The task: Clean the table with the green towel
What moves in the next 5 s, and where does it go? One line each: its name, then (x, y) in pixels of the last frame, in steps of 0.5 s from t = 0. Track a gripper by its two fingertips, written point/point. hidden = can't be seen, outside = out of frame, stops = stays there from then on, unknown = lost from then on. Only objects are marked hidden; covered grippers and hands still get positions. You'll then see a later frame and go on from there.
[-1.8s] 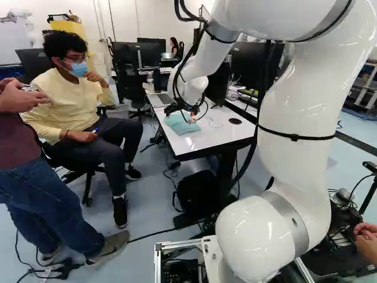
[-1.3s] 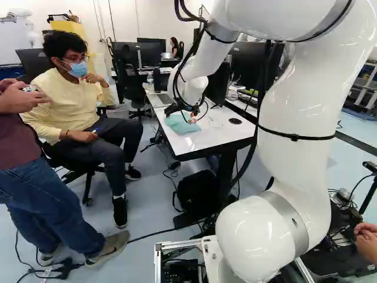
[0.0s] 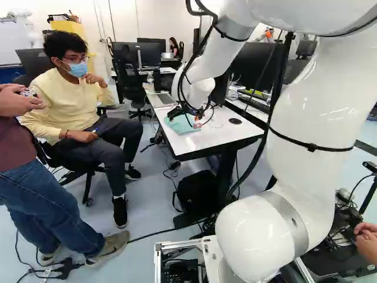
robot's right gripper: (172, 121)/(194, 120) (173, 117)/(194, 116) (175, 113)/(195, 113) (175, 110)/(195, 111) (175, 111)/(195, 111) (172, 114)/(192, 114) (170, 118)/(191, 117) (170, 118)/(191, 117) (175, 117)/(197, 117) (174, 118)/(195, 118) (169, 121)/(191, 120)

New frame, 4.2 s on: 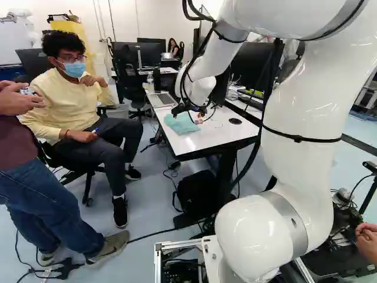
robot's right gripper: (175, 117)/(197, 117) (171, 120)/(193, 119) (169, 121)/(191, 120) (169, 122)/(192, 120) (168, 120)/(191, 118) (173, 130)/(196, 130) (173, 136)/(198, 138) (174, 132)/(199, 134) (176, 125)/(200, 123) (174, 124)/(195, 118) (170, 124)/(191, 118)

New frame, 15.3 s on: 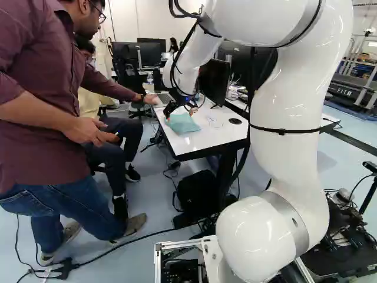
robot's right gripper: (168, 120)/(189, 116) (168, 120)/(189, 116) (168, 120)/(189, 116) (168, 126)/(189, 121) (169, 135)/(191, 128) (170, 125)/(192, 120) (170, 118)/(192, 113) (165, 118)/(187, 114) (169, 117)/(189, 113) (172, 123)/(193, 120) (170, 121)/(191, 118)

